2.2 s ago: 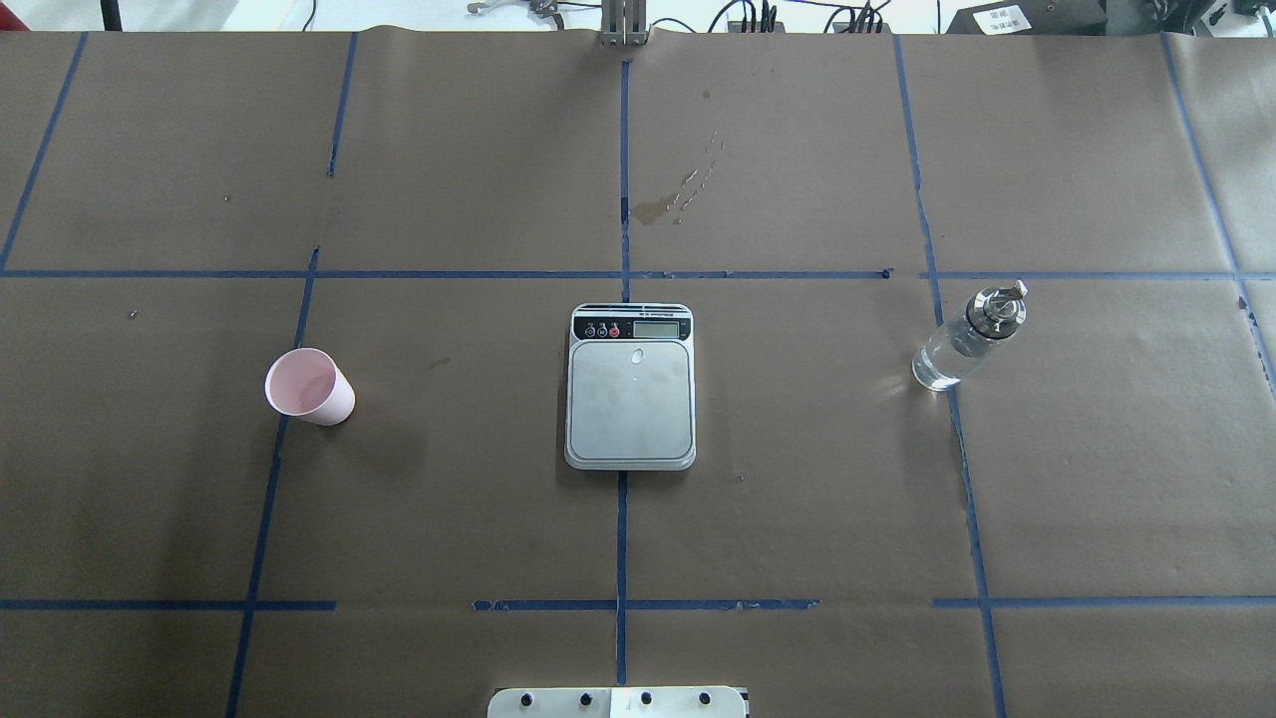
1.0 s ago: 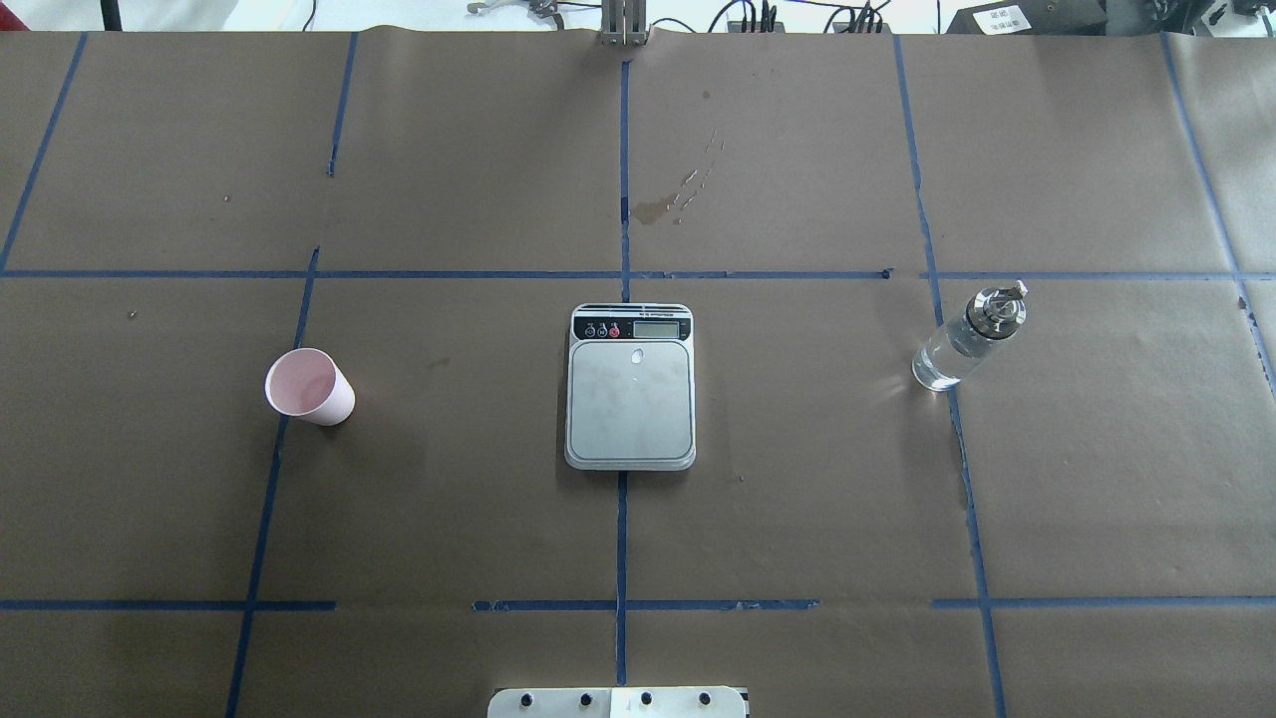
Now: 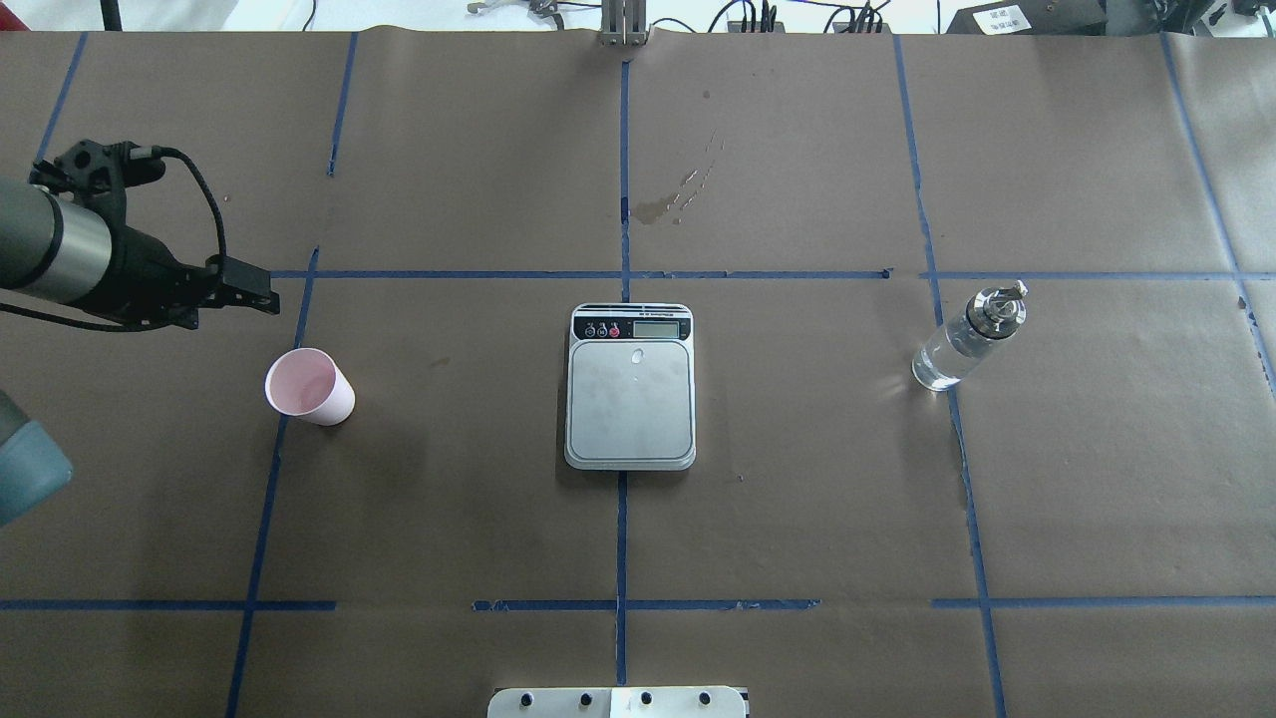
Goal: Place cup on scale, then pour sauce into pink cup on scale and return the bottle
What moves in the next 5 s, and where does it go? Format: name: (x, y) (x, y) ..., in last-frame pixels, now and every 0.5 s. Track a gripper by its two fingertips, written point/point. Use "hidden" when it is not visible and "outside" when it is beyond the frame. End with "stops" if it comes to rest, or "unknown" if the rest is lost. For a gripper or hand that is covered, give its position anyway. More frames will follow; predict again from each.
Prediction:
pink cup: (309, 387) (309, 387) (309, 387) (313, 387) (326, 376) (427, 356) (592, 331) (622, 358) (635, 382) stops
robot's left gripper: (198, 317)/(273, 305) (223, 383)/(298, 370) (232, 403)/(304, 391) (255, 402)/(296, 396) (283, 392)/(286, 392) (381, 346)/(383, 345) (560, 343)/(562, 342) (605, 376)/(607, 375) (605, 396)/(607, 395) (591, 404)/(616, 390) (573, 407)/(648, 367)

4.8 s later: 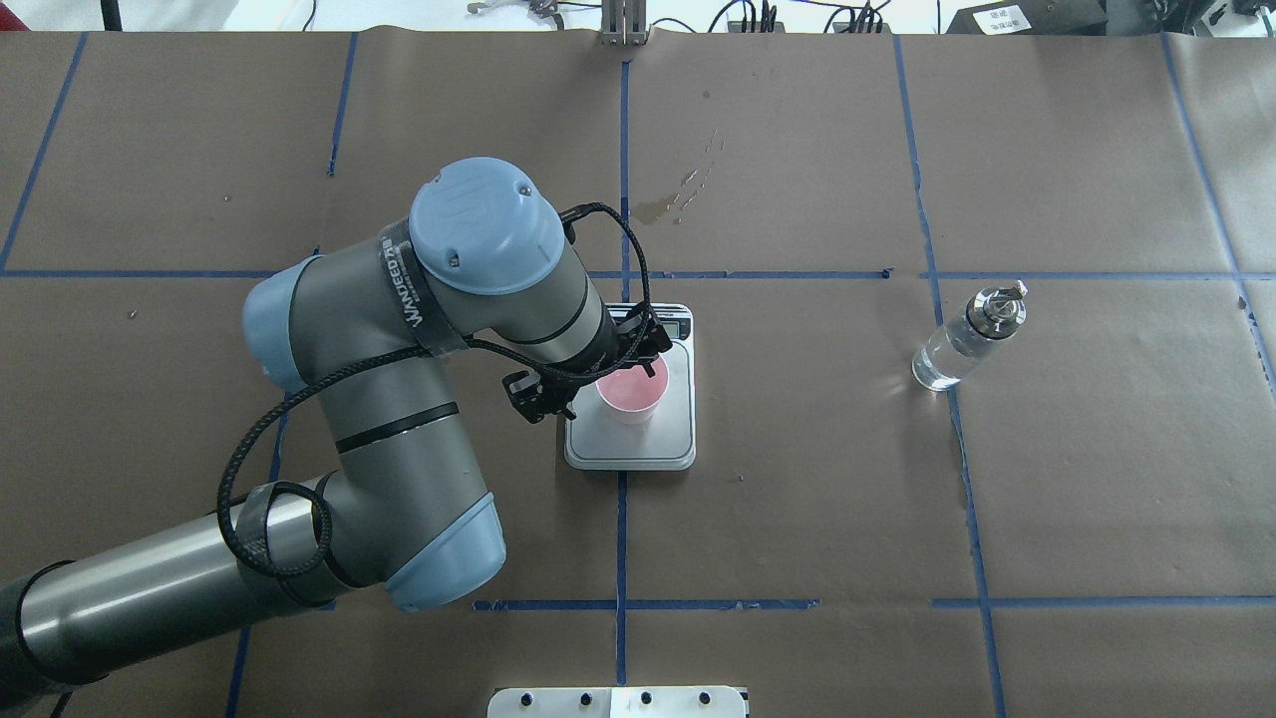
robot's left gripper: (579, 408)/(641, 375) (553, 381)/(633, 340) (472, 305)/(555, 269) (402, 259)/(487, 228) (244, 211)/(332, 199) (31, 178)/(120, 198) outside/(48, 197) outside/(45, 196) outside/(44, 194) stops
robot's right gripper: outside outside (1236, 323)/outside (1060, 381)/(1156, 402) (1017, 410)/(1107, 424) (966, 386)/(1051, 398) (937, 364)/(1019, 372) (927, 364)/(1008, 370) (923, 363)/(1003, 368) (931, 352)/(1012, 356) (928, 340)/(1008, 344)

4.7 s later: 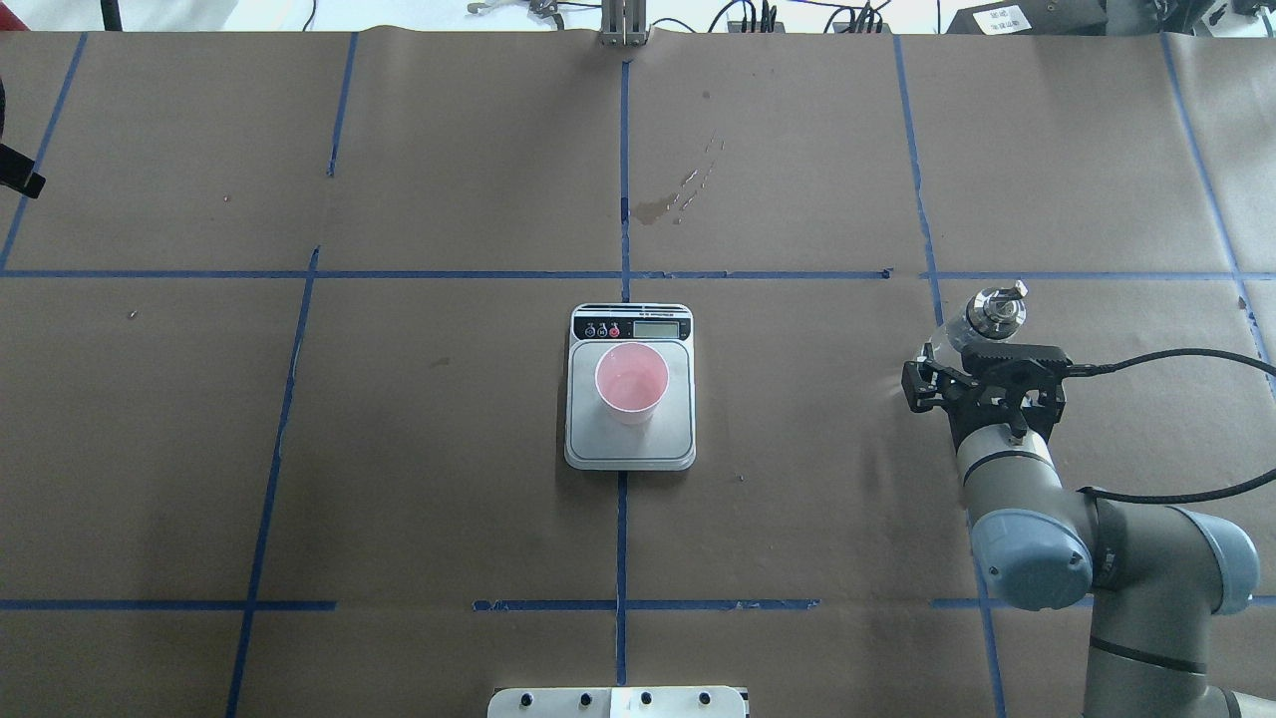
clear glass bottle with metal spout: (969, 339) (964, 332) (956, 324) (916, 303) (875, 287) (829, 297) (796, 309) (778, 320) (782, 309) (780, 300) (777, 291)
robot's left gripper: outside/(36, 189) outside/(36, 189) outside/(38, 185) outside/(33, 189) outside/(28, 191) outside outside outside outside outside outside
robot's right gripper: (929, 347)/(1009, 351) (929, 336)/(1010, 341) (924, 322)/(982, 321) (892, 310)/(951, 295) (854, 297)/(911, 270) (804, 307)/(855, 271) (774, 319)/(818, 280) (770, 332)/(796, 289) (778, 325)/(789, 279) (782, 311)/(782, 266) (789, 297)/(779, 255)

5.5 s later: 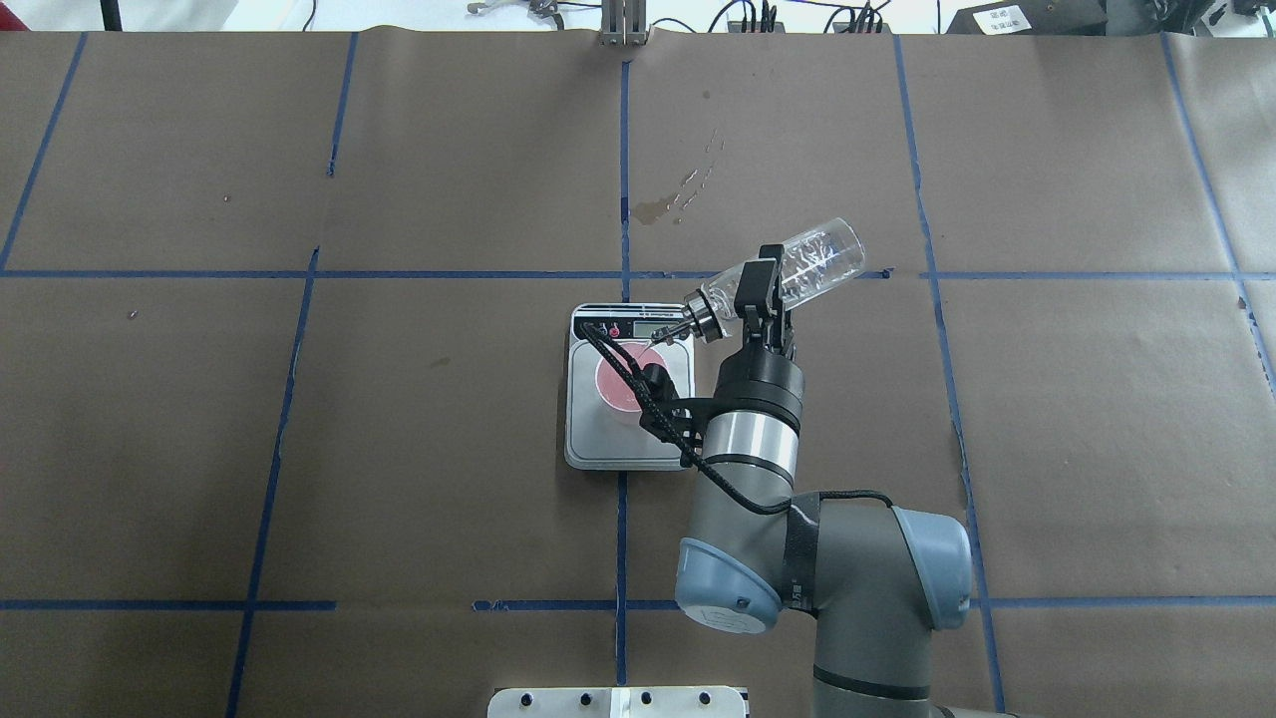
clear glass bottle with metal spout: (774, 281) (770, 301) (769, 316) (768, 331) (810, 333) (872, 331) (931, 331) (966, 340) (973, 353) stops
robot's right gripper: (782, 291)/(773, 248) (769, 307)/(775, 265) (760, 329)/(778, 290) (753, 339)/(786, 300) (787, 341)/(835, 307) (824, 330)/(879, 309) (895, 331)/(951, 320) (926, 341)/(981, 333) (934, 356)/(987, 349) (941, 357)/(994, 352) (943, 358)/(996, 353)

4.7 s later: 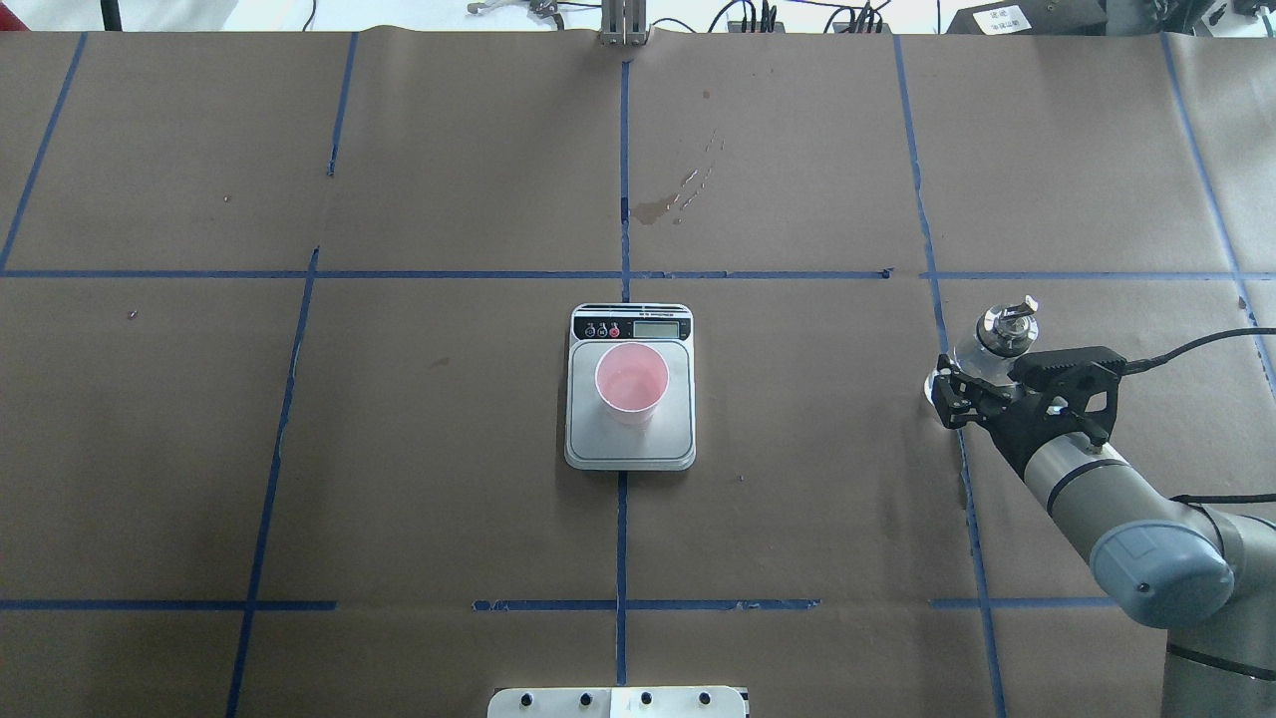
robot's right gripper: (942, 357)/(995, 352) (944, 359)/(997, 354) (936, 365)/(1009, 357) (944, 399)/(1018, 390) (956, 434)/(1033, 422) (988, 481)/(1076, 467) (1032, 461)/(1134, 456) (1068, 372)/(1177, 351) (1197, 281)/outside outside outside

